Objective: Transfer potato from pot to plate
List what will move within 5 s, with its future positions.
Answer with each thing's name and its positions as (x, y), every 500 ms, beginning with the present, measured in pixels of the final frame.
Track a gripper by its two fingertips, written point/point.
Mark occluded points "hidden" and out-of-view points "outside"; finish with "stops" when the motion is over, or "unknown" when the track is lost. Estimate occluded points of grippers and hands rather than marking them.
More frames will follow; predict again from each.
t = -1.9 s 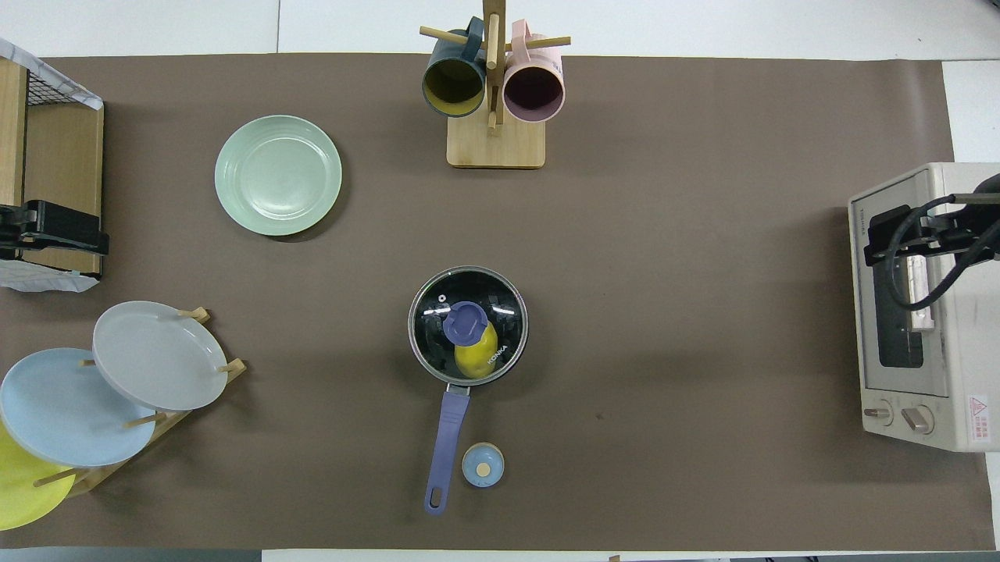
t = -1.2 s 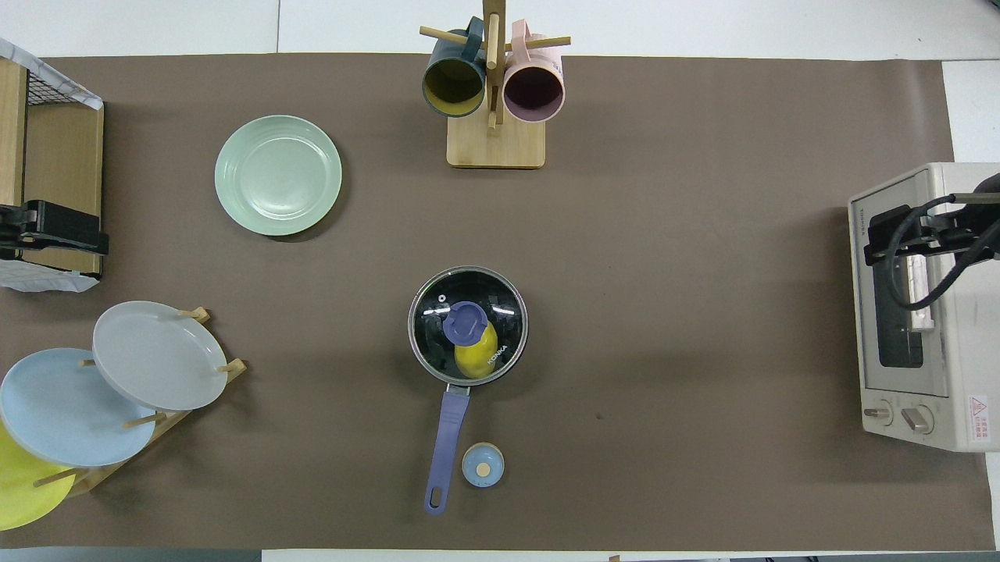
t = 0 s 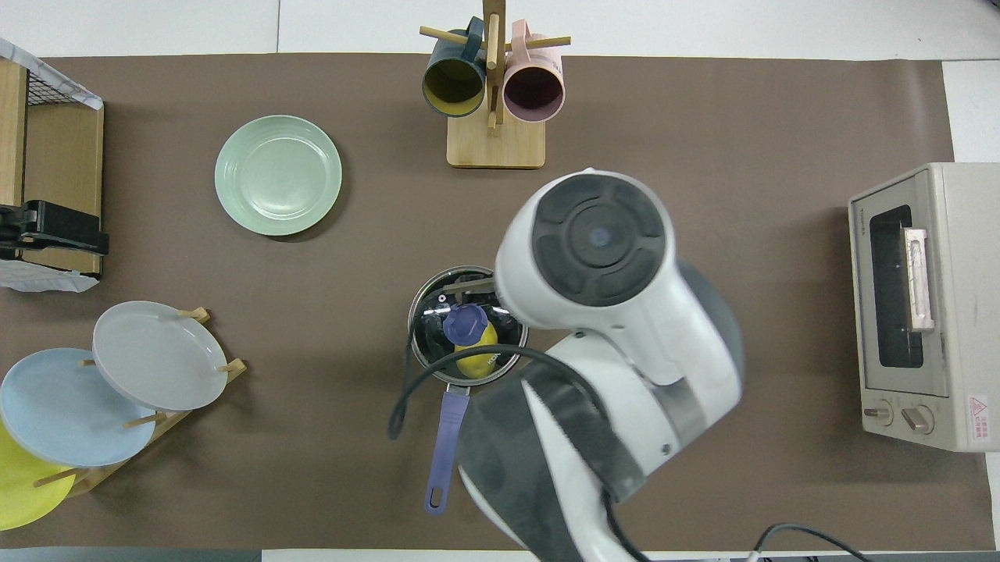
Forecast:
glass lid with blue knob: (467, 325) (467, 325) (467, 325) (467, 325) (467, 325) (469, 323) (514, 275) (669, 215) (721, 223) (731, 234) (732, 237)
robot's left gripper: (97, 242)/(8, 248) (97, 242)/(8, 248) (97, 243)/(8, 248) (97, 243)/(9, 248) (97, 243)/(9, 248) (97, 243)/(9, 248) (97, 243)/(9, 248) (121, 241)/(33, 244) (405, 288)/(333, 301) (492, 319)/(434, 329) (494, 330)/(439, 340)
robot's right gripper: (562, 287)/(488, 294) (503, 308)/(437, 317) (496, 326)/(433, 339) (494, 323)/(433, 336) (492, 319)/(436, 331) (486, 319)/(444, 329) (534, 269)/(488, 280) (698, 200)/(654, 214) (748, 216)/(709, 228) (763, 222)/(725, 232) (764, 226)/(720, 238)

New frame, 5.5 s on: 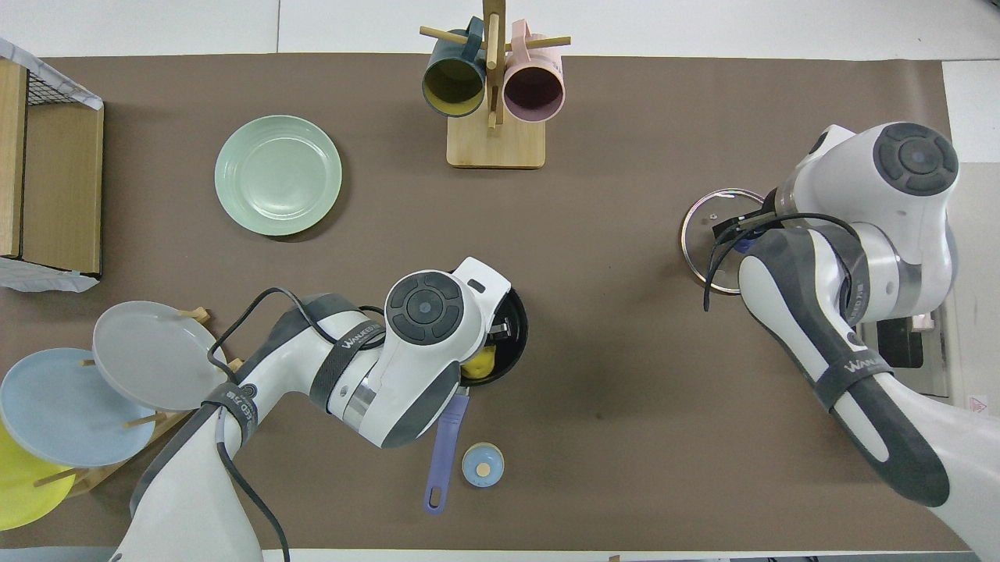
yellow potato: (475, 347) (473, 347) (460, 335) (378, 267) (267, 206) (276, 179) (277, 172) stops
robot's left gripper: (492, 333)/(437, 344) (483, 335)/(449, 342) (479, 324)/(444, 333) (385, 240)/(344, 255) (275, 185)/(236, 193) (288, 162)/(254, 165) (288, 161)/(252, 162) (244, 139)/(183, 143) (96, 163)/(11, 175) (98, 234)/(8, 245) (117, 209)/(35, 223)
robot's right gripper: (780, 221)/(723, 235) (882, 236)/(806, 248) (908, 254)/(826, 264) (915, 260)/(833, 269) (940, 260)/(858, 266) stops

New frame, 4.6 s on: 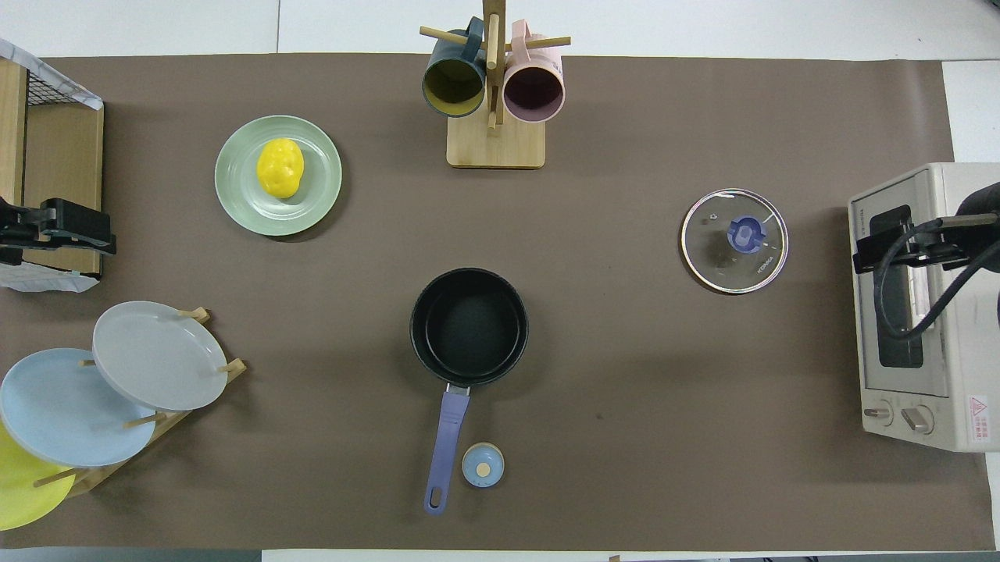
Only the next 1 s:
robot's left gripper: (103, 241)/(14, 252) (120, 209)/(39, 224) (144, 233)/(65, 246)

